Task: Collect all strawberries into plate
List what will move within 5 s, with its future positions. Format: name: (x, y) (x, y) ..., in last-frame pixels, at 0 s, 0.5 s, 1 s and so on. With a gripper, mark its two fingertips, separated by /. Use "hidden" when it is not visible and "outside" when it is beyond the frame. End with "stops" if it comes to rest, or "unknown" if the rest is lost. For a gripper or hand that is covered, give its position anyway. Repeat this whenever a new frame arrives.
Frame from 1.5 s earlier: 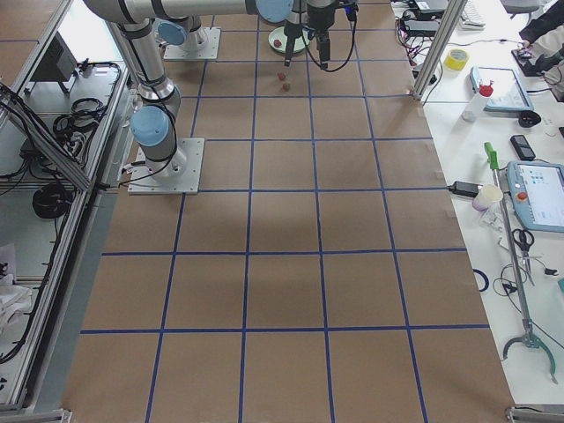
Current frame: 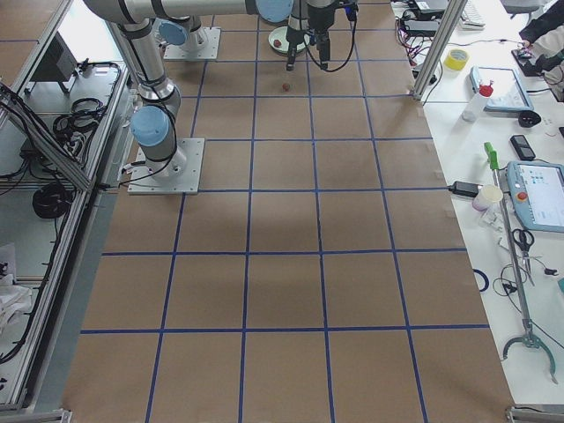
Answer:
small red strawberry: (289, 68) (292, 49) (295, 30) (293, 29) (290, 32) (289, 33) (289, 33) hidden hidden hidden hidden
small red strawberry: (286, 86) (286, 86) (286, 86) (286, 86) (286, 86) (286, 86) (286, 86) (287, 85) (289, 80) (291, 75) (292, 62)
robot's left gripper: (288, 69)/(288, 72) (300, 37)/(300, 41) (295, 26)/(295, 30) (291, 27)/(291, 31) (295, 19)/(297, 30) (302, 31)/(304, 42) (295, 58)/(296, 69) (288, 74)/(288, 84) (287, 83)/(286, 90) (290, 81)/(290, 85) (300, 48)/(301, 51)

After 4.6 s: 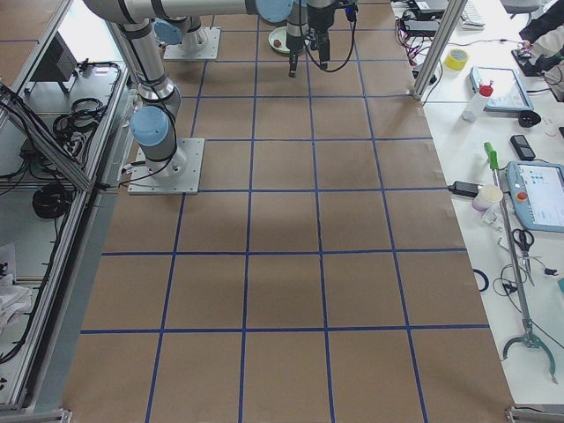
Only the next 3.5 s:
small red strawberry: (292, 74) (292, 58) (292, 43) (293, 33) (299, 39) (303, 42) stops
robot's left gripper: (292, 74)/(292, 78) (301, 40)/(302, 44) (296, 30)/(296, 34) (291, 32)/(292, 35) (295, 25)/(296, 34) (305, 2)/(307, 13) outside outside

